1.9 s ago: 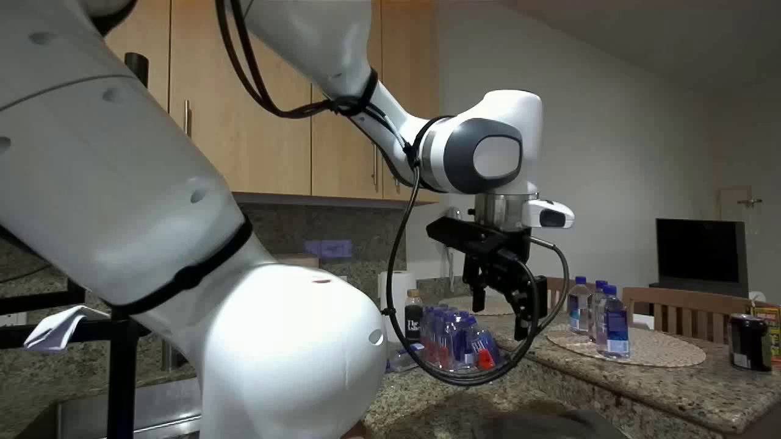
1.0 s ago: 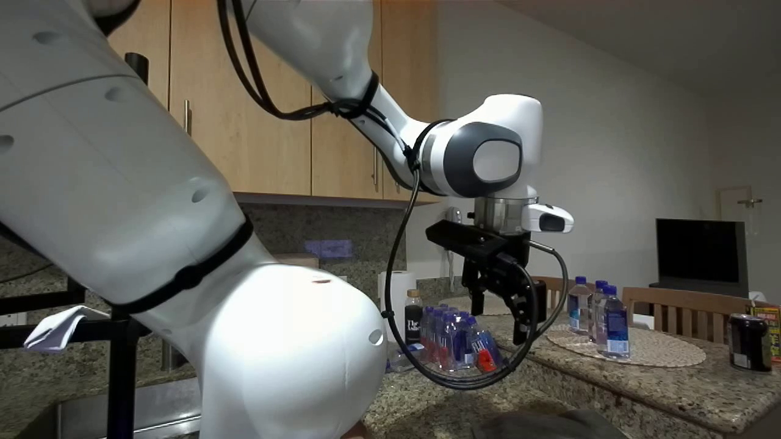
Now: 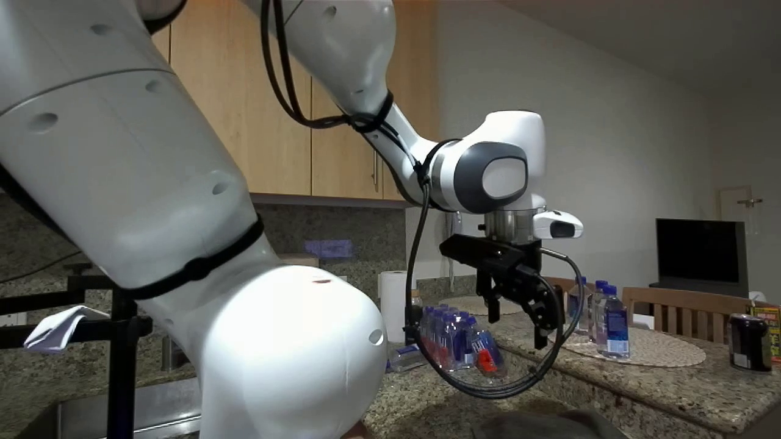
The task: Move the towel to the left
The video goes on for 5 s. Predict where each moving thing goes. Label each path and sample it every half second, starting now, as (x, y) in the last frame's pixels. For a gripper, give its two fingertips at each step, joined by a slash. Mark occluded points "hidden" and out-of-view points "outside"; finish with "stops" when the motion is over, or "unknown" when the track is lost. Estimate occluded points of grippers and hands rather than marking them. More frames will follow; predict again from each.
gripper: (538, 346)/(496, 323) (561, 354)/(516, 333) (593, 357)/(545, 339) (630, 366)/(576, 348) (670, 382)/(609, 362) (692, 408)/(626, 384) (698, 434)/(630, 406) outside/(631, 436) outside outside outside

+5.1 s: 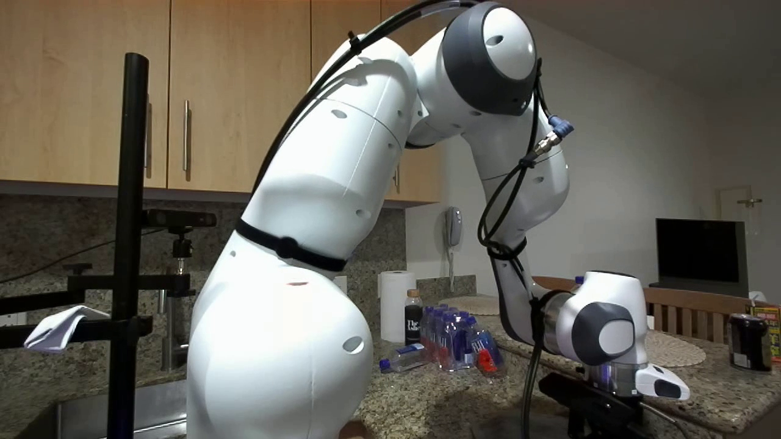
dark gray towel: (554, 430) (554, 430) (554, 430) (554, 430) (554, 430) (554, 430) (556, 430) (558, 430) (562, 425) (558, 412) (535, 399)
gripper: outside outside outside outside outside outside outside outside (600, 438)/(589, 431) (571, 403)/(562, 397) (540, 381)/(533, 376)

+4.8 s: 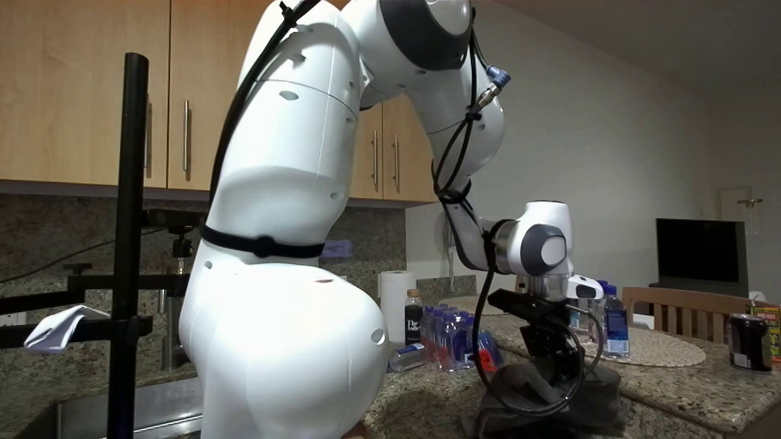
dark gray towel: (548, 402) (515, 393) (484, 385) (475, 378) (466, 372) (459, 371) (455, 373) (451, 375) (445, 389) (444, 396) (444, 398)
gripper: (554, 387)/(546, 382) (515, 376)/(509, 371) (481, 369)/(476, 364) (471, 361)/(466, 357) (463, 352)/(459, 348) (452, 350)/(449, 347) (449, 348)/(446, 345) (446, 364)/(443, 360) (437, 386)/(435, 382) (435, 397)/(433, 393) (431, 405)/(429, 400)

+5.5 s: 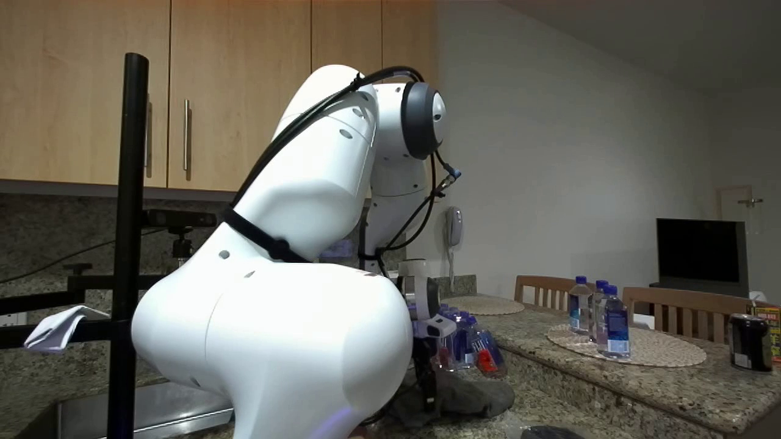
gripper: (430, 410)/(424, 397) (431, 408)/(423, 391) (429, 399)/(419, 383) (432, 384)/(419, 369) (442, 366)/(426, 353) (458, 354)/(440, 343) (474, 349)/(455, 337) (483, 350)/(460, 339) (497, 353)/(470, 343) (509, 356)/(479, 346) (517, 357)/(487, 347)

